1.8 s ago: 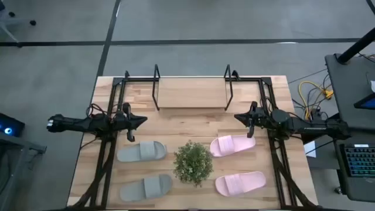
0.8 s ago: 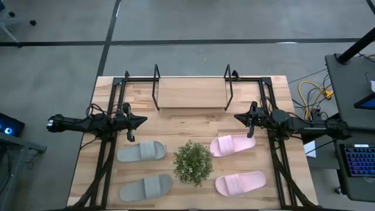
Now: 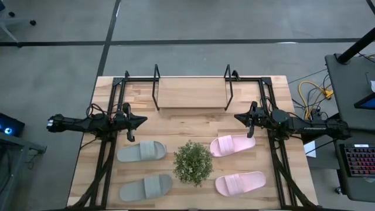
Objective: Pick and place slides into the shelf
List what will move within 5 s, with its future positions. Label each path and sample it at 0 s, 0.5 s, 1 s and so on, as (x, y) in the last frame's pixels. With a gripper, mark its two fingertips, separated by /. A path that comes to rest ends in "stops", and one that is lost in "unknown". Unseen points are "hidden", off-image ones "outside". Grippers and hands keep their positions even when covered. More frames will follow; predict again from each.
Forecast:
robot's left gripper: (148, 120)/(148, 120) (148, 120)/(148, 120) (148, 120)/(148, 120) (148, 120)/(148, 120) (148, 120)/(148, 120) (147, 118)/(147, 118) (145, 115)/(145, 115) (144, 113)/(144, 113) (142, 112)/(142, 112) (145, 106)/(145, 106) (146, 91)/(144, 93)
robot's right gripper: (234, 116)/(234, 116) (234, 116)/(234, 116) (234, 116)/(234, 116) (234, 116)/(234, 116) (234, 116)/(234, 116) (234, 116)/(234, 116) (234, 115)/(234, 115) (234, 114)/(234, 114) (241, 107)/(241, 107) (243, 97)/(243, 97) (231, 92)/(231, 91)

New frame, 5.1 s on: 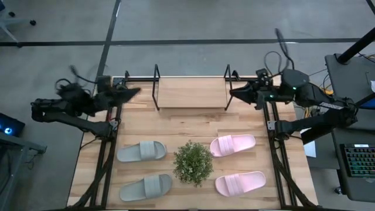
robot's left gripper: (153, 95)/(151, 96) (170, 112)/(166, 111) (160, 109)/(151, 108) (157, 114)/(151, 113) (156, 116)/(151, 115) stops
robot's right gripper: (228, 94)/(228, 93) (221, 100)/(220, 99) (217, 103)/(217, 102) (214, 119)/(215, 118) (217, 127)/(219, 126) (221, 131)/(224, 131) (224, 135)/(227, 134) (228, 138)/(233, 136) (231, 141)/(236, 139) stops

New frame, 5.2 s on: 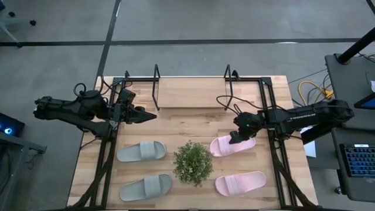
pink slide sandal: (232, 145) (231, 145) (229, 145) (229, 145) (229, 145) (227, 141) (226, 134) (224, 127) (218, 121) (212, 117) (210, 116)
robot's left gripper: (157, 117)/(152, 116) (157, 116)/(152, 115) (157, 116)/(152, 115) (157, 116)/(152, 115) (157, 116)/(152, 115) (163, 119)/(160, 119) (166, 121)/(163, 122) (169, 124)/(170, 126) (180, 122)/(181, 123) (184, 125)/(185, 126) (183, 127)/(184, 128)
robot's right gripper: (229, 144)/(233, 142) (225, 145)/(229, 143) (224, 146)/(228, 145) (226, 145)/(226, 145) (226, 145)/(226, 145) (227, 142)/(227, 142) (228, 133)/(228, 133) (228, 126)/(228, 126) (220, 120)/(220, 120) (213, 118)/(213, 117) (212, 116)/(212, 116)

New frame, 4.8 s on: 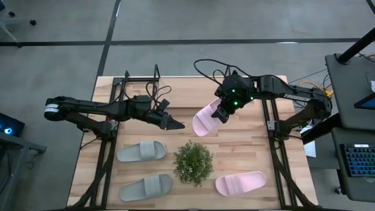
pink slide sandal: (210, 116) (209, 115) (207, 114) (206, 114) (205, 114) (204, 113) (204, 111) (204, 107) (200, 101) (193, 91) (185, 89)
robot's left gripper: (183, 126)/(185, 127) (185, 123)/(187, 124) (189, 123)/(191, 124) (192, 124)/(194, 124) (193, 124)/(193, 124) (193, 123)/(193, 123) (193, 120)/(193, 120) (193, 118)/(193, 118) (192, 113)/(192, 113) (185, 107)/(185, 107) (175, 105)/(175, 104)
robot's right gripper: (212, 116)/(212, 116) (212, 116)/(212, 116) (209, 114)/(209, 114) (208, 114)/(208, 114) (208, 113)/(208, 113) (207, 113)/(207, 113) (206, 111)/(206, 110) (207, 104)/(208, 103) (207, 101)/(209, 99) (207, 95)/(208, 92) (205, 92)/(206, 89)

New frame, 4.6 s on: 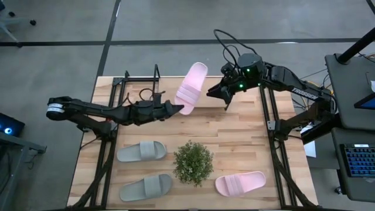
pink slide sandal: (191, 88) (183, 89) (175, 89) (168, 90) (165, 92) (168, 92) (171, 93) (170, 94) (169, 96) (167, 94) (165, 94)
robot's left gripper: (183, 107)/(183, 106) (174, 105)/(174, 104) (172, 105)/(172, 105) (168, 107)/(168, 107) (164, 108)/(164, 108) (170, 109)/(170, 108) (172, 109)/(172, 109) (171, 109)/(171, 109) (170, 111)/(170, 111) (167, 109)/(167, 109) (165, 108)/(165, 108)

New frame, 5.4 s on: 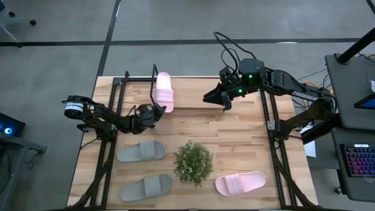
robot's left gripper: (166, 108)/(166, 108) (164, 107)/(165, 107) (164, 107)/(165, 105) (163, 110)/(165, 107) (164, 111)/(166, 108) (161, 111)/(164, 109) (162, 112)/(164, 110) (162, 117)/(166, 114) (168, 116)/(171, 113) (168, 115)/(168, 112) (167, 113)/(166, 110)
robot's right gripper: (203, 100)/(204, 97) (203, 100)/(204, 97) (203, 100)/(204, 97) (203, 100)/(204, 97) (203, 101)/(204, 99) (203, 102)/(204, 99) (203, 105)/(204, 102) (204, 112)/(204, 109) (206, 121)/(206, 117) (208, 131)/(209, 128) (215, 140)/(216, 138)

